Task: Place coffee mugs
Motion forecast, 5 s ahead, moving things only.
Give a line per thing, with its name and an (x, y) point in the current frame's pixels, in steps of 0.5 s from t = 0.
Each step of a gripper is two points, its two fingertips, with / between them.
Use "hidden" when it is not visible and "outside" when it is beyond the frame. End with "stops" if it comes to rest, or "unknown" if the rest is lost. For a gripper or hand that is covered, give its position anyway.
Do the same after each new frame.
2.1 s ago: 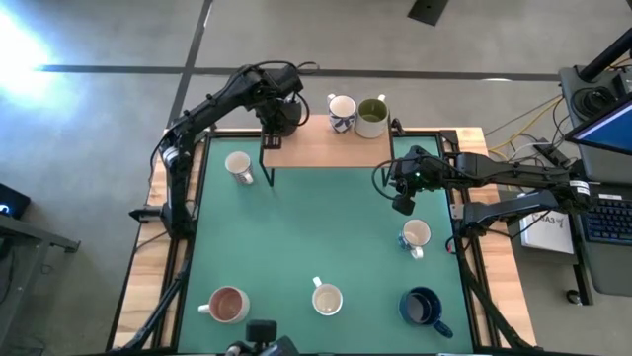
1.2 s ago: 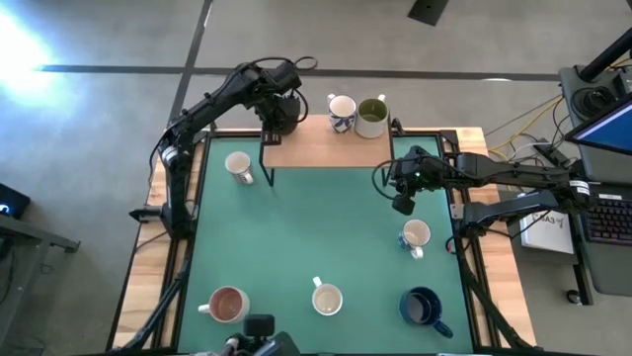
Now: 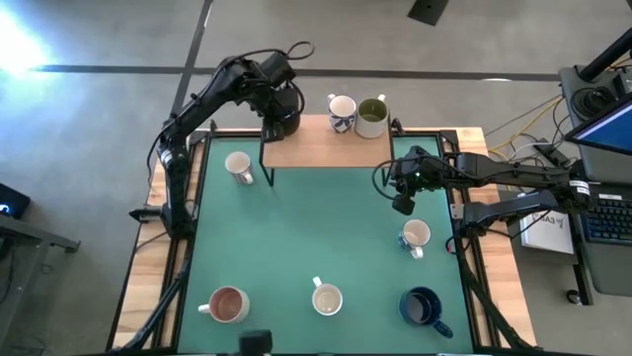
robot's left gripper: (282, 118)/(283, 123) (302, 167)/(301, 173) (290, 215)/(289, 224) (262, 246)/(264, 256) (264, 277)/(265, 287) (295, 278)/(296, 288) (316, 275)/(317, 285) (326, 277)/(325, 288) (325, 280)/(324, 289) (323, 287)/(323, 287) (307, 262)/(307, 262)

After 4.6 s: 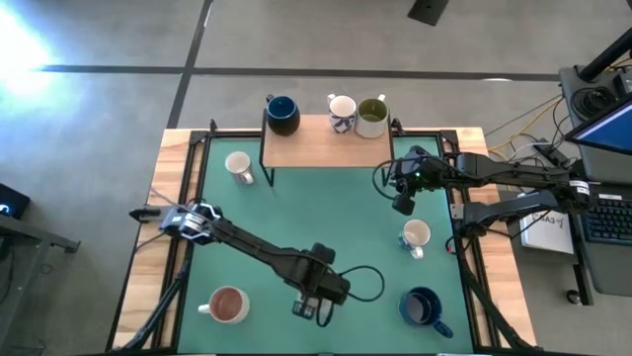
pale textured white mug: hidden (287, 258) (296, 230) (298, 194) (292, 171) (290, 160) (292, 155) (294, 152) (295, 150) stops
robot's left gripper: (321, 286)/(321, 286) (303, 256)/(303, 256) (306, 215)/(306, 215) (305, 181)/(304, 181) (300, 159)/(299, 159) (297, 146)/(297, 146) (298, 140)/(298, 141) (300, 137)/(300, 138) (302, 135)/(301, 136) (307, 132)/(305, 136) (305, 131)/(303, 135)

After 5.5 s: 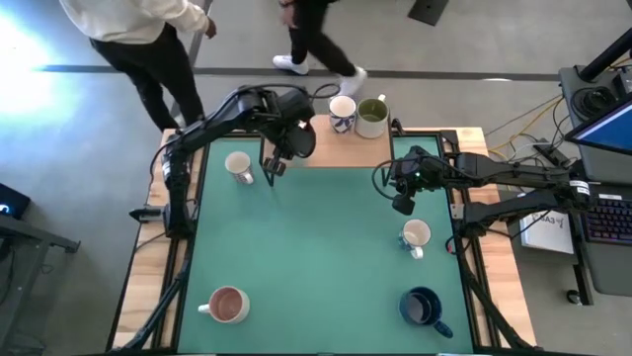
pale textured white mug: (297, 147) (297, 147) (299, 146) (300, 145) (307, 138) (310, 131) (311, 126) (313, 120) stops
robot's left gripper: (299, 148)/(298, 152) (297, 151)/(296, 155) (298, 150)/(296, 155) (300, 152)/(299, 152) (303, 145)/(303, 146) (306, 138)/(306, 139) (307, 132)/(306, 134) (312, 124)/(311, 128) (314, 123)/(313, 126) (315, 121)/(314, 124) (304, 131)/(304, 135)

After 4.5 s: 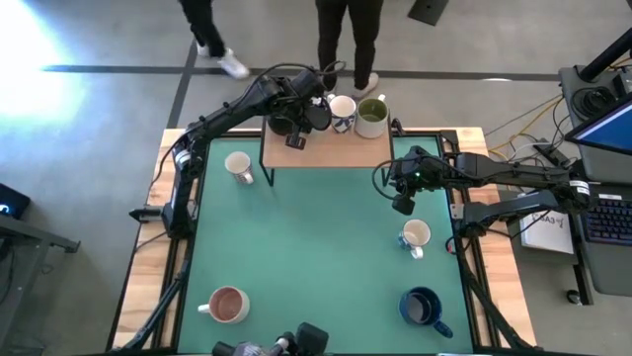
white mug with red pattern: (240, 168) (240, 168) (240, 168) hidden hidden hidden hidden (240, 168) (243, 171) (254, 190) (273, 199)
robot's left gripper: (315, 121)/(314, 124) (304, 131)/(304, 135) (287, 165)/(287, 169) (260, 191)/(262, 194) (245, 174)/(249, 182) (239, 166)/(242, 174) (235, 169)/(238, 177) (236, 171)/(237, 177) (240, 181)/(241, 181) (249, 197)/(249, 197) (269, 204)/(269, 204)

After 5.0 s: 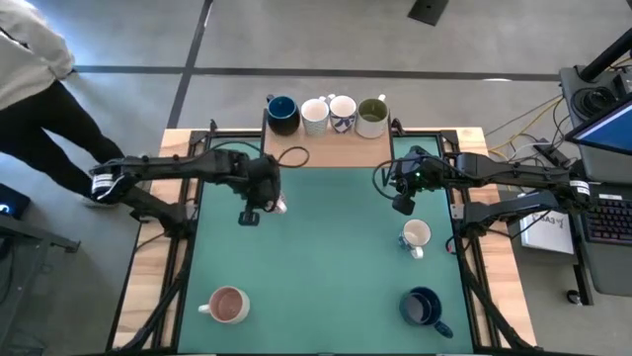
white mug with red pattern: (273, 199) (279, 202) (285, 205) (286, 205) (286, 206) (286, 206) (286, 206) (288, 201) (290, 193) (284, 172) (278, 160)
robot's left gripper: (269, 204)/(269, 204) (277, 208)/(277, 208) (282, 205)/(281, 206) (284, 204)/(281, 207) (284, 211)/(282, 215) (284, 208)/(280, 216) (287, 212)/(285, 216) (289, 210)/(289, 211) (286, 194)/(286, 194) (281, 177)/(281, 177) (272, 164)/(272, 164)

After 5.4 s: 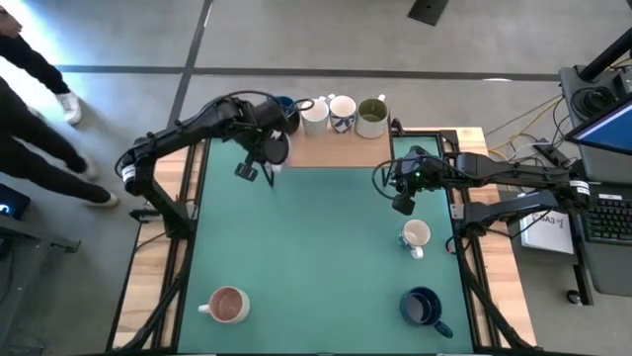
white mug with pink interior: (227, 305) (227, 305) (227, 305) (227, 305) (227, 305) (227, 305) (227, 305) (227, 305) (230, 306) (242, 297) (260, 270)
robot's left gripper: (272, 157)/(271, 157) (273, 153)/(273, 153) (276, 151)/(275, 153) (276, 150)/(275, 151) (267, 161)/(267, 163) (266, 213)/(266, 215) (259, 254)/(261, 259) (231, 283)/(232, 290) (223, 285)/(225, 291) (240, 288)/(240, 289) (266, 258)/(266, 259)

